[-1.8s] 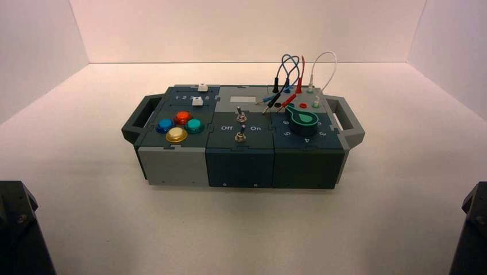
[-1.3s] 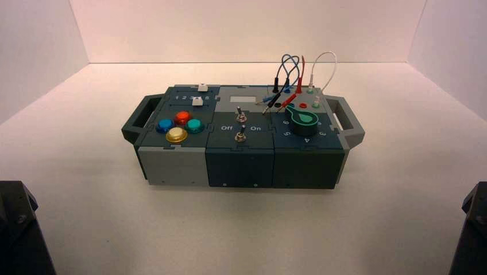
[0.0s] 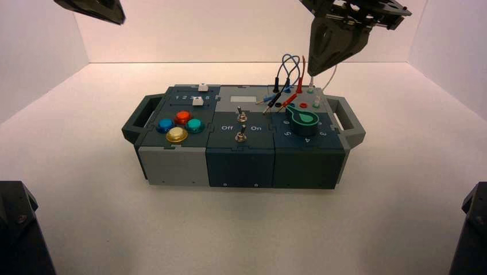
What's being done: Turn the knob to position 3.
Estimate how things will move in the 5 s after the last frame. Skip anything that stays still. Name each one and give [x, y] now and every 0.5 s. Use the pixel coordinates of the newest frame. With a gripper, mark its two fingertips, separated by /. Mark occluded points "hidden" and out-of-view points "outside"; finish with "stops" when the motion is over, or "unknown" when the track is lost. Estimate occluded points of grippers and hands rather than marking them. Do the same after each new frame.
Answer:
robot's left gripper: [106, 16]/[106, 16] [156, 33]/[156, 33] [217, 68]/[217, 68] [249, 97]/[249, 97] [270, 104]/[270, 104] [281, 107]/[281, 107] [282, 112]/[282, 112] [285, 110]/[285, 110] [290, 111]/[290, 111] [294, 111]/[294, 111] [297, 108]/[297, 108]
robot's right gripper: [313, 66]/[313, 66] [311, 66]/[312, 66] [335, 75]/[335, 75] [361, 51]/[361, 51] [373, 53]/[373, 53] [386, 38]/[386, 38] [384, 44]/[384, 44] [385, 43]/[386, 43] [393, 42]/[393, 42] [394, 38]/[394, 38] [397, 29]/[398, 29]

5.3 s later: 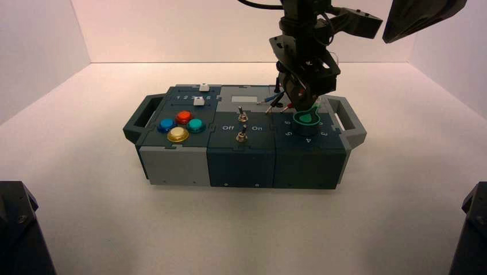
robot's left gripper: [303, 108]/[303, 108] [306, 108]/[306, 108] [309, 107]/[309, 107] [312, 107]/[312, 107] [317, 108]/[317, 108] [322, 113]/[322, 113] [321, 113]/[321, 113] [324, 114]/[324, 114] [325, 115]/[325, 115] [326, 114]/[326, 114] [339, 125]/[339, 125]
robot's right gripper: [394, 31]/[395, 31] [399, 19]/[400, 19] [400, 17]/[401, 17] [401, 15]/[402, 15] [398, 20]/[398, 20] [405, 21]/[406, 21] [413, 15]/[414, 15] stops

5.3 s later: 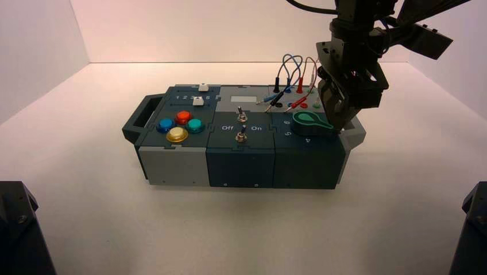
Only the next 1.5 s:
robot's left gripper: [341, 125]/[341, 125] [362, 105]/[362, 105] [347, 85]/[347, 85] [324, 69]/[324, 69]
robot's right gripper: [414, 13]/[415, 13] outside outside outside

